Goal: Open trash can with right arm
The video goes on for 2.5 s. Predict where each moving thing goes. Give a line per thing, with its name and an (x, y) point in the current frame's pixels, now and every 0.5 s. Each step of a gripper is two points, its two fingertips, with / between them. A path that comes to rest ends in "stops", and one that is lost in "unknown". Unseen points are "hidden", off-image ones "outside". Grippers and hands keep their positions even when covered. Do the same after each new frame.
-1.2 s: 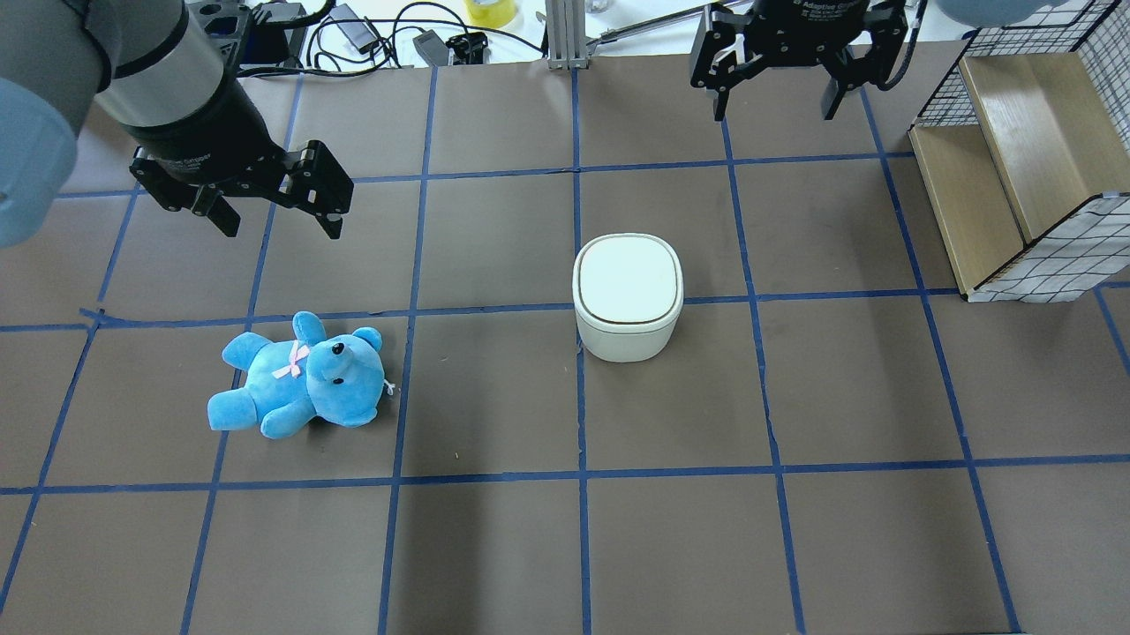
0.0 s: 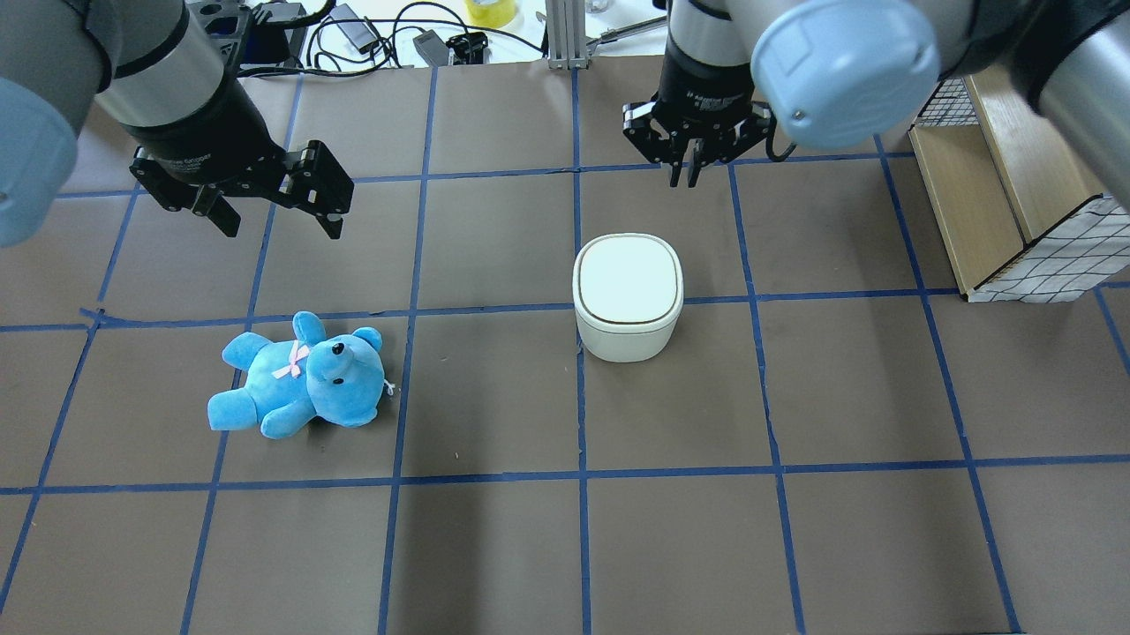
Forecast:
white trash can lid: (629, 279) (629, 279) (629, 279) (624, 275) (616, 269) (608, 262)
right gripper: (674, 185)/(690, 185) (657, 252)/(664, 252) (655, 274)/(662, 274) (658, 255)/(683, 255) (663, 219)/(722, 217) (669, 182)/(761, 179)

